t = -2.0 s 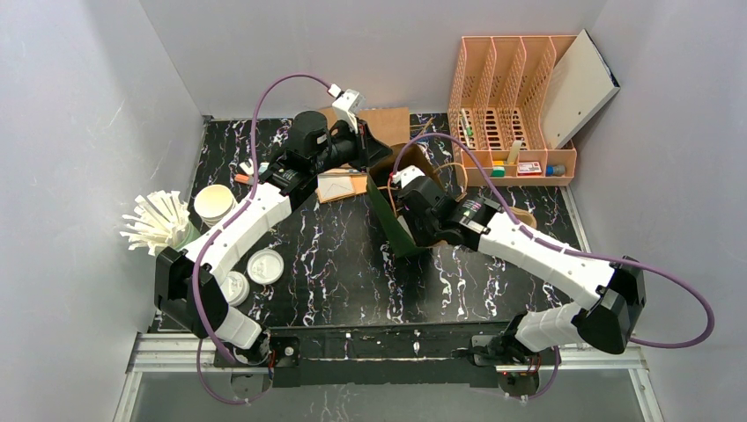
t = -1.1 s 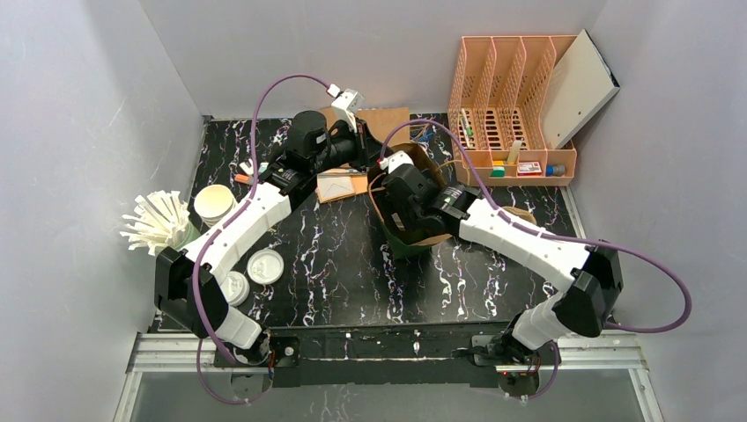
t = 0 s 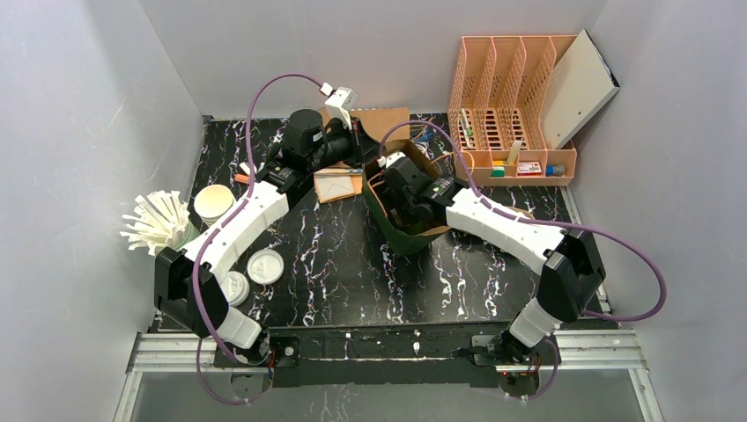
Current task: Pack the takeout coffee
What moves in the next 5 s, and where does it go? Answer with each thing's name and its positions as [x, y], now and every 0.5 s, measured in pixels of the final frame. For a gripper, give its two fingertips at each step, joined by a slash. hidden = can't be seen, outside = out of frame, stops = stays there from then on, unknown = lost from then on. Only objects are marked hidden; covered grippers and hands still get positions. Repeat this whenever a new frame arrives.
coffee cup with white lid: hidden [408, 214] [405, 207] [415, 234] [408, 228] [404, 225] [403, 223] [405, 222] hidden hidden hidden
left gripper: [382, 147]/[379, 150] [385, 150]/[383, 153] [381, 158]/[379, 162] [379, 162]/[377, 165] [379, 154]/[377, 157] [382, 148]/[379, 152] [384, 149]/[382, 153] stops
right gripper: [393, 207]/[406, 226] [398, 203]/[412, 224] [400, 194]/[418, 222] [411, 173]/[421, 202] [410, 178]/[420, 206] [408, 201]/[420, 227] [397, 209]/[411, 233] [396, 210]/[411, 233] [389, 217]/[403, 238] [394, 214]/[409, 235] [400, 211]/[414, 232]

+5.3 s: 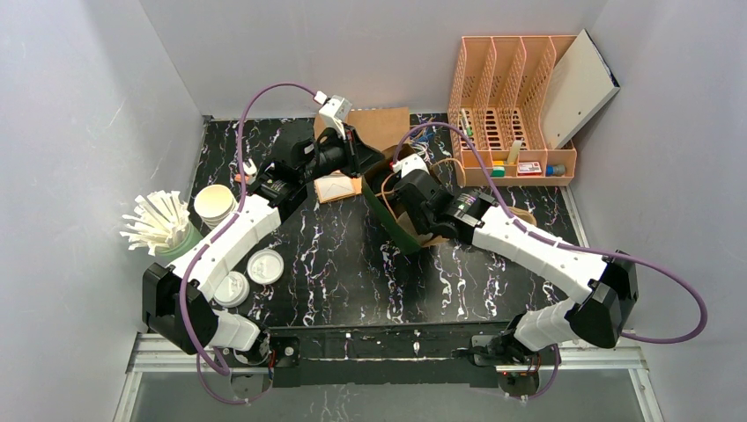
green paper bag: [405, 198] [405, 199] [407, 204] [411, 209] [410, 206] [406, 198] [402, 191] [402, 190] [401, 188] [399, 185] [394, 181]
coffee cup with white lid: [410, 224] [410, 221] [415, 219] [422, 224] [417, 224] [407, 218] [398, 212] [398, 211] [397, 209] [396, 206] [394, 203]
right gripper: [404, 209]/[418, 231] [405, 206]/[418, 228] [408, 197]/[421, 218] [412, 191]/[426, 213] [412, 188]/[425, 213] [414, 197]/[425, 223] [417, 206]/[426, 230] [413, 198]/[424, 222] [404, 193]/[415, 216] [401, 191]/[411, 213] [394, 198]/[407, 219]

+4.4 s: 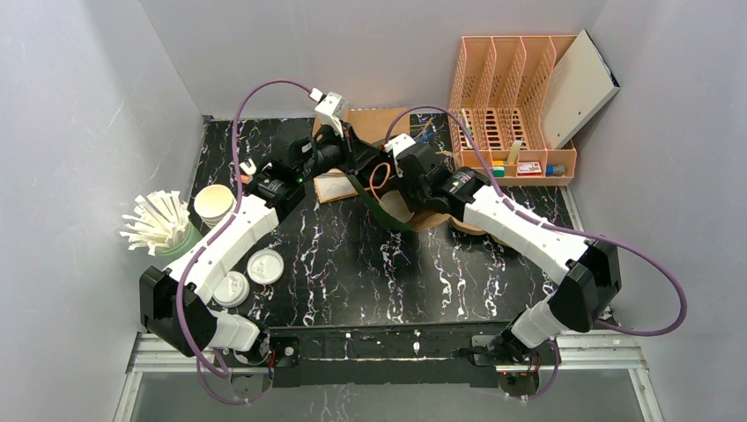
green paper bag: [399, 185] [395, 181] [394, 180] [392, 178] [378, 171] [380, 171] [380, 170] [378, 173] [377, 180] [374, 188] [366, 191]
coffee cup with white lid: [396, 206] [394, 203] [394, 201] [394, 198] [391, 189] [390, 188] [388, 187] [388, 188] [391, 192] [393, 196] hidden
left gripper: [379, 150]/[377, 154] [376, 149]/[374, 153] [376, 149]/[373, 153] [376, 149]/[373, 153] [363, 145]/[361, 148] [360, 145]/[358, 148] [358, 145]/[355, 148] [354, 148]/[351, 151] [346, 154]/[344, 157] [340, 157]/[336, 164] [323, 156]/[318, 175]
right gripper: [402, 190]/[412, 212] [395, 198]/[407, 219] [390, 196]/[403, 216] [404, 187]/[415, 209] [413, 167]/[421, 193] [430, 167]/[437, 182] [439, 171]/[444, 177] [435, 173]/[439, 178] [435, 165]/[439, 169] [435, 157]/[440, 162] [439, 150]/[445, 164]

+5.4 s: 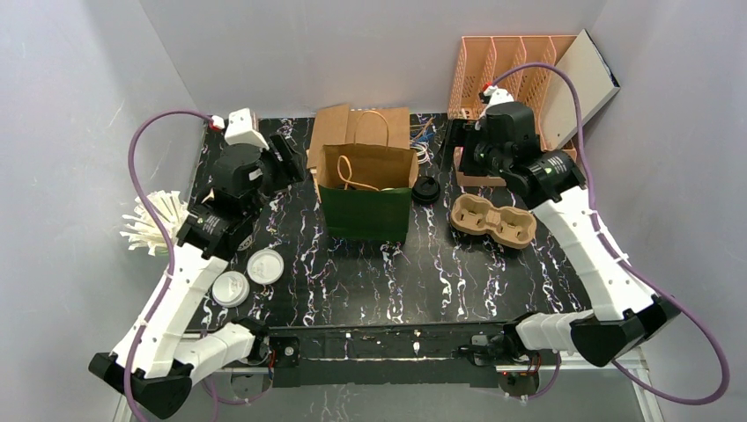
white wrapped straw: [161, 224] [161, 224] [161, 224] [161, 224] hidden hidden hidden hidden hidden [256, 86] [286, 109]
left gripper: [300, 159]/[295, 182] [252, 148]/[246, 168] [205, 137]/[196, 153] [167, 138]/[157, 152] [146, 158]/[134, 171] [125, 178]/[111, 190] [122, 181]/[112, 191] [108, 170]/[103, 177] [128, 132]/[124, 138] [187, 80]/[185, 86] [241, 78]/[232, 90]
right gripper: [446, 146]/[451, 167] [446, 152]/[452, 172] [446, 157]/[453, 178] [444, 162]/[453, 183] [438, 166]/[451, 185] [432, 170]/[448, 186] [434, 171]/[451, 188] [434, 173]/[451, 190] [436, 173]/[452, 191] [439, 174]/[455, 192] [442, 174]/[458, 193]

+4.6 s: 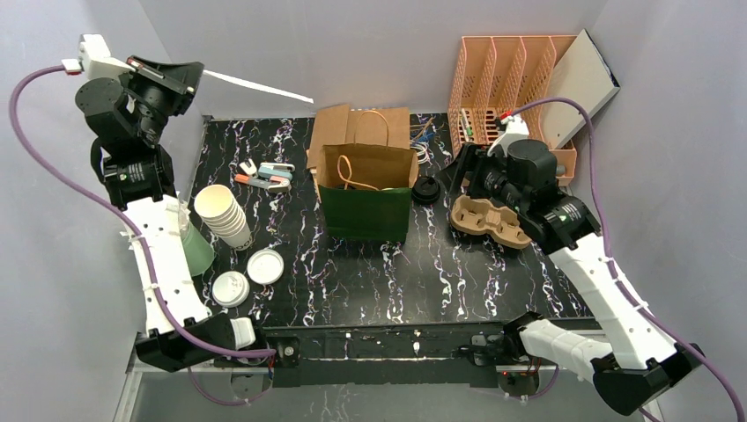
white wrapped straw: [256, 86] [297, 117] [338, 148] [343, 168] [340, 178] stops
left gripper: [203, 66]/[201, 72] [255, 83]/[244, 96] [306, 99]/[287, 120] [239, 108]/[201, 132] [167, 135]/[128, 154] [153, 176]/[136, 180] [150, 180]/[137, 184] [144, 187]/[134, 191] [138, 195]/[132, 198] [142, 165]/[139, 169] [154, 102]/[155, 108]

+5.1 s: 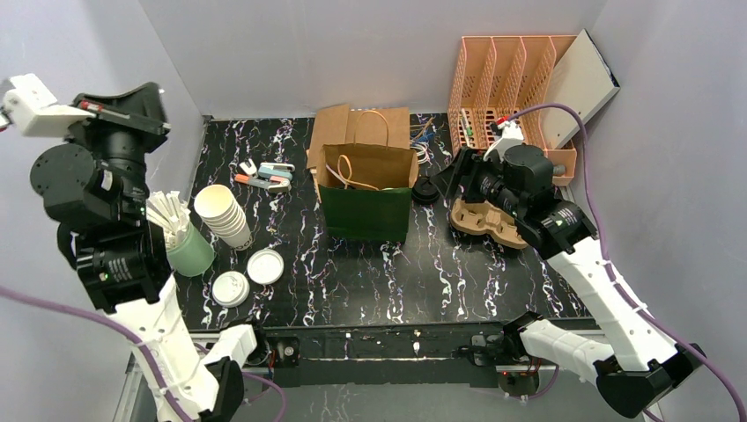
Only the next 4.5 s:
white wrapped straw: hidden [242, 94] [287, 91] [355, 96] [405, 114] [412, 134] [391, 155] [370, 175] [374, 180] [387, 180]
left gripper: [158, 85]/[160, 91] [212, 73]/[213, 77] [279, 65]/[279, 69] [360, 71]/[360, 76] [405, 87]/[404, 92] [409, 100]/[407, 108] [394, 109]/[387, 122] [379, 118]/[368, 137] [347, 140]/[331, 158] [309, 168]/[289, 180]
right gripper: [434, 180]/[451, 198] [438, 179]/[453, 197] [442, 178]/[456, 197] [445, 180]/[459, 199] [447, 181]/[461, 199] [448, 181]/[462, 199] [451, 181]/[464, 199] [453, 181]/[465, 199] [456, 190]/[471, 205] [459, 202]/[479, 211]

